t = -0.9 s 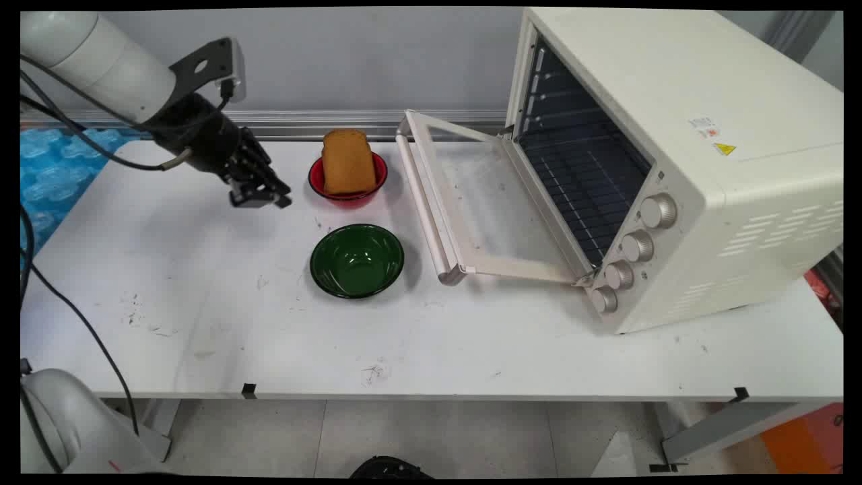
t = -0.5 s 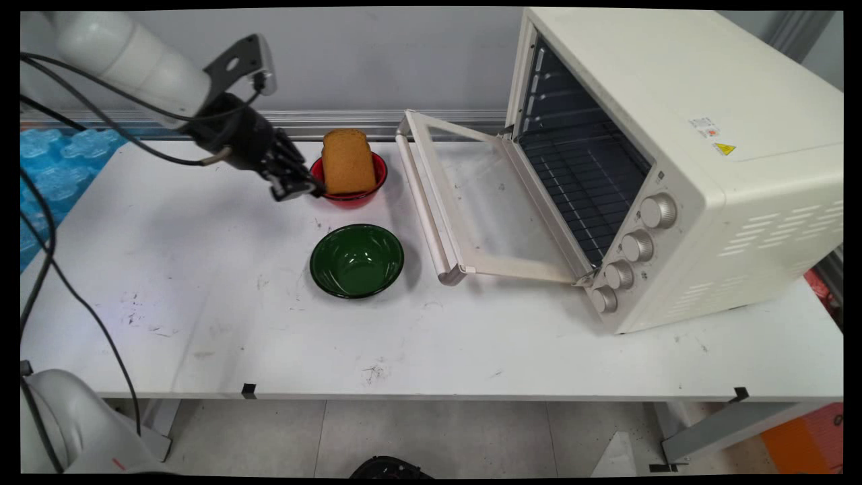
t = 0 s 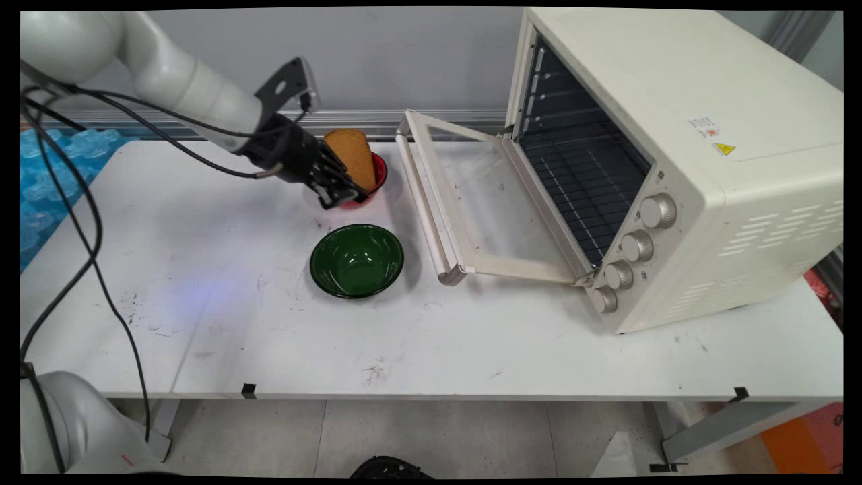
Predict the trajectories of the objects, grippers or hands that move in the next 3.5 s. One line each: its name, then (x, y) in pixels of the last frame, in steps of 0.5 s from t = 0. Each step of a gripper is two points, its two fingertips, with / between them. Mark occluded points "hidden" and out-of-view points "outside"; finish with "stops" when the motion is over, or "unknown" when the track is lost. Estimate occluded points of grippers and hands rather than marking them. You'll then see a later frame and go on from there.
glass oven door with handle: (485, 201) (485, 201) (485, 201) (486, 197) (489, 191) (500, 179) (517, 166) (535, 156)
black robot gripper: (366, 195)/(360, 202) (387, 201)/(381, 208) (407, 207)/(402, 214) (420, 204)/(417, 212) (430, 195)/(427, 203) (447, 173)/(444, 181) (466, 150)/(463, 158) (480, 136)/(474, 144)

